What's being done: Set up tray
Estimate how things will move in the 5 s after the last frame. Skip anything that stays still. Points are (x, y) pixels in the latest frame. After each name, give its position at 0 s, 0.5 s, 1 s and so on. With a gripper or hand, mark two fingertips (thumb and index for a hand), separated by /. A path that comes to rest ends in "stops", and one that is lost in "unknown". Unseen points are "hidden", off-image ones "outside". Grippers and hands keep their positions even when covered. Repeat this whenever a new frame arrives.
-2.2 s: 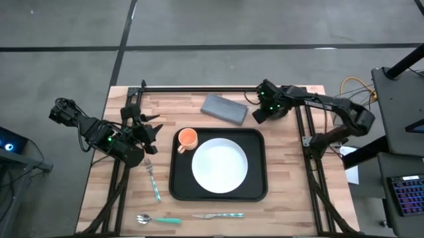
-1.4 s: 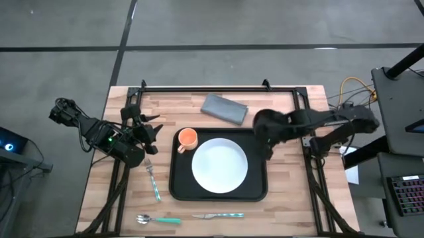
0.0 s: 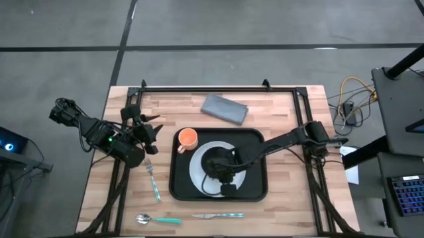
robot's right gripper: (220, 179)/(220, 177) (219, 180)/(218, 173) (242, 169)/(243, 163) (251, 169)/(253, 164) (247, 170)/(249, 165) (243, 169)/(245, 164) (242, 141)/(244, 136) (228, 113)/(231, 107) (207, 109)/(209, 104) (205, 112)/(208, 106) (213, 107)/(216, 101)

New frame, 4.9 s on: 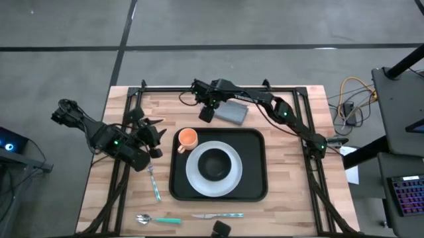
human hand: outside outside outside outside (182, 229)/(168, 224) (187, 231)/(172, 225) (189, 230)/(176, 224) (191, 228)/(177, 223) (192, 226)/(178, 222) (189, 228)/(178, 222) (190, 232)/(177, 227)
robot's left gripper: (164, 120)/(167, 127) (176, 105)/(177, 112) (188, 91)/(188, 98) (193, 92)/(191, 97) (198, 102)/(194, 106) (202, 104)/(198, 108) (201, 108)/(197, 112) (201, 107)/(198, 112) (203, 108)/(199, 113) (202, 112)/(201, 113) (202, 106)/(202, 106)
robot's right gripper: (209, 111)/(212, 105) (235, 101)/(238, 95) (258, 112)/(262, 105) (267, 125)/(270, 119) (265, 126)/(268, 120) (265, 126)/(267, 120) (264, 126)/(267, 120) (264, 128)/(267, 122) stops

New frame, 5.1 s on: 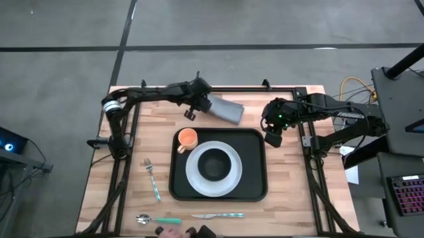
gray cloth napkin: (222, 108) (218, 113) (215, 114) (221, 129) (220, 141) (219, 152) (218, 154) (219, 155) stops
robot's left gripper: (204, 103)/(204, 103) (207, 95)/(207, 95) (214, 104)/(214, 104) (217, 125)/(217, 125) (221, 132)/(221, 132) (219, 145)/(219, 145) (217, 149)/(217, 149) stops
robot's right gripper: (263, 130)/(265, 125) (263, 127)/(265, 122) (260, 124)/(262, 115) (254, 129)/(253, 117) (251, 133)/(247, 121) (244, 133)/(236, 122) (236, 141)/(229, 132) (231, 141)/(223, 132) (228, 146)/(220, 138) (224, 138)/(216, 129) (226, 142)/(217, 135)

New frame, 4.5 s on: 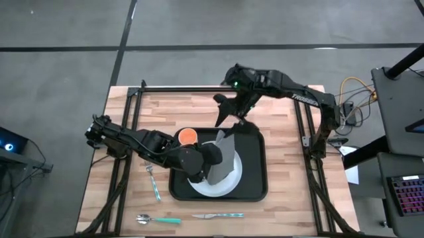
gray cloth napkin: (221, 158) (221, 158) (222, 157) (224, 155) (225, 155) (230, 159) (235, 162) (240, 166) (245, 171) (250, 176) (256, 180)
robot's left gripper: (219, 149)/(219, 149) (219, 150)/(219, 150) (220, 148)/(220, 148) (221, 147)/(221, 147) (221, 148)/(221, 148) (221, 148)/(221, 148) (218, 142)/(216, 142) (193, 116)/(191, 120) (185, 116)/(183, 120) stops
robot's right gripper: (224, 138)/(216, 129) (226, 142)/(217, 135) (225, 148)/(215, 141) (225, 149)/(215, 142) (228, 150)/(218, 144) (227, 146)/(222, 142) (229, 141)/(229, 141) (241, 165)/(241, 165) (254, 187)/(254, 187) (258, 196)/(258, 196) (261, 174)/(260, 174)

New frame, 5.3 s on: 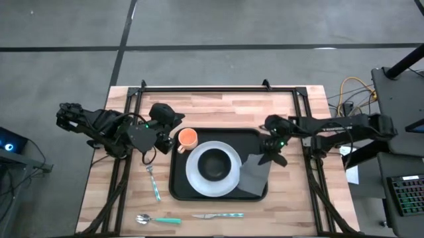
gray cloth napkin: (254, 175) (252, 163) stops
robot's right gripper: (258, 164)/(258, 164) (252, 150)/(252, 150) (252, 147)/(251, 143) (250, 140)/(248, 135) (245, 161)/(244, 155) (242, 164)/(242, 164) (241, 165)/(241, 165) (246, 161)/(246, 161) (249, 162)/(249, 162) (260, 172)/(260, 172) (258, 179)/(258, 179)

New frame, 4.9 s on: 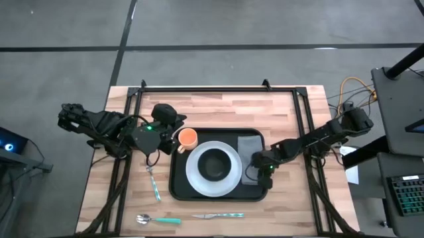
robot's left gripper: (186, 116)/(185, 121) (186, 116)/(185, 121) (177, 110)/(180, 115) (169, 132)/(171, 133) (166, 154)/(166, 154) (152, 175)/(152, 175) (154, 177)/(157, 177) (147, 182)/(158, 181) (150, 178)/(160, 178) (148, 180)/(158, 180) (145, 186)/(155, 185)
robot's right gripper: (258, 178)/(258, 178) (257, 179)/(257, 179) (248, 145)/(248, 145) (247, 135)/(247, 135) (251, 120)/(251, 120) (253, 117)/(253, 117) stops

